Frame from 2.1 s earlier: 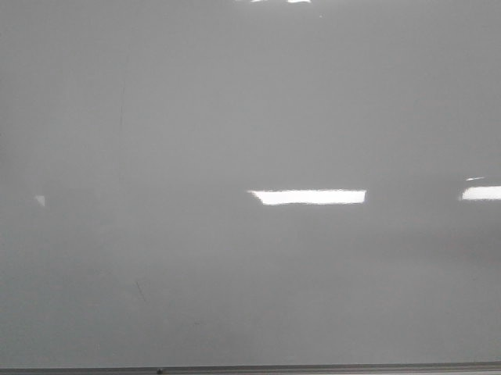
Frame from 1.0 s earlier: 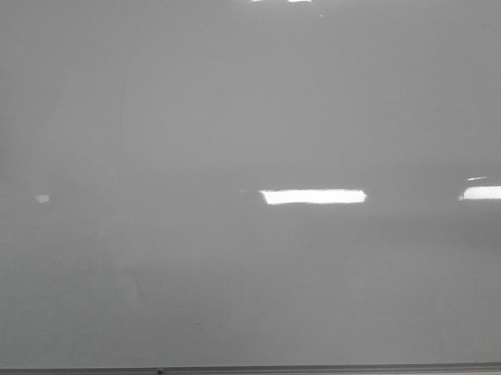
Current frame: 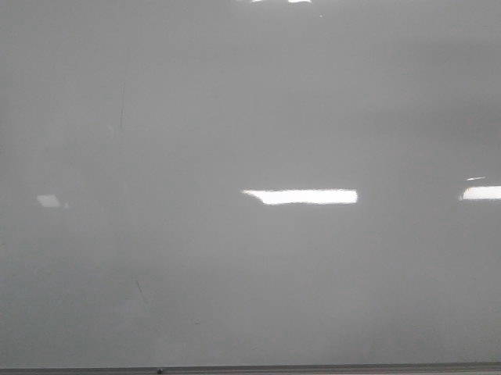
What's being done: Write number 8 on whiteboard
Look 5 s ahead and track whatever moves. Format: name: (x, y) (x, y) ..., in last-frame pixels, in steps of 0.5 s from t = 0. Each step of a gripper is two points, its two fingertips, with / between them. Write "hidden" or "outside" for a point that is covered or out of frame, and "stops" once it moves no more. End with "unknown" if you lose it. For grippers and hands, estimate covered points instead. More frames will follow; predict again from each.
whiteboard marker with red ball taped on: hidden hidden hidden hidden hidden hidden hidden (125, 78) (228, 103) (261, 118) (274, 124)
robot's left gripper: outside outside outside outside outside outside outside (129, 134)/(132, 140) (224, 185)/(225, 196) (233, 191)/(234, 204) (232, 183)/(233, 214)
robot's right gripper: outside outside outside outside outside outside outside outside (433, 88)/(425, 65) (298, 115)/(304, 93) (299, 108)/(302, 98)

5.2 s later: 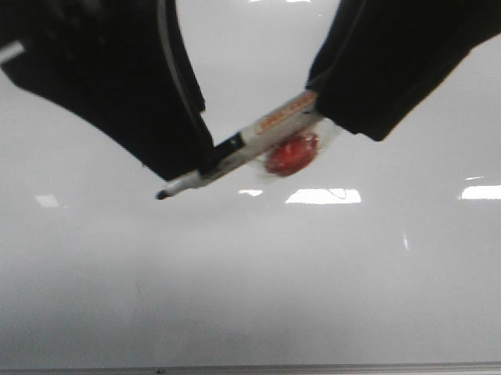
whiteboard marker with red ball taped on: (280, 127) (328, 66) (376, 5) (343, 25) (331, 113) (330, 100) (318, 80) (365, 111) (408, 135) (400, 134) (184, 48)
robot's left gripper: (219, 142)/(225, 186) (7, 6)/(35, 9) (11, 1)/(40, 2) (11, 1)/(40, 2) (11, 1)/(41, 2) (12, 1)/(41, 2) (10, 8)/(33, 15) (184, 73)/(189, 120) (349, 136)/(387, 199) (363, 159)/(375, 178) (151, 68)/(158, 75)
robot's right gripper: (316, 108)/(318, 98) (457, 40)/(476, 39) outside (356, 18)/(374, 17) (332, 109)/(348, 104) (320, 129)/(335, 124) (298, 70)/(313, 64) (470, 154)/(461, 131) (499, 185)/(482, 159) (498, 183)/(480, 157) outside

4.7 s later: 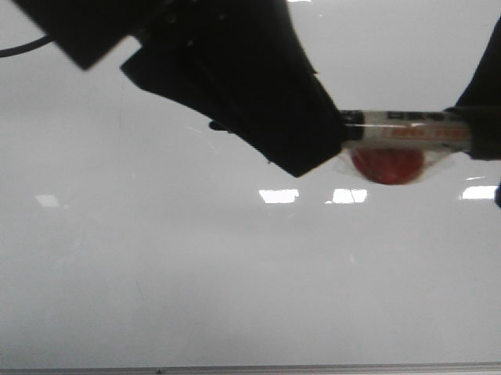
whiteboard marker with red ball taped on: (393, 134) (182, 47) hidden hidden hidden hidden hidden hidden hidden hidden hidden
robot's left gripper: (354, 160)/(364, 177) outside/(4, 27) outside outside outside/(2, 169) outside outside outside outside outside outside
robot's right gripper: outside/(474, 146) outside outside outside outside outside outside outside stops

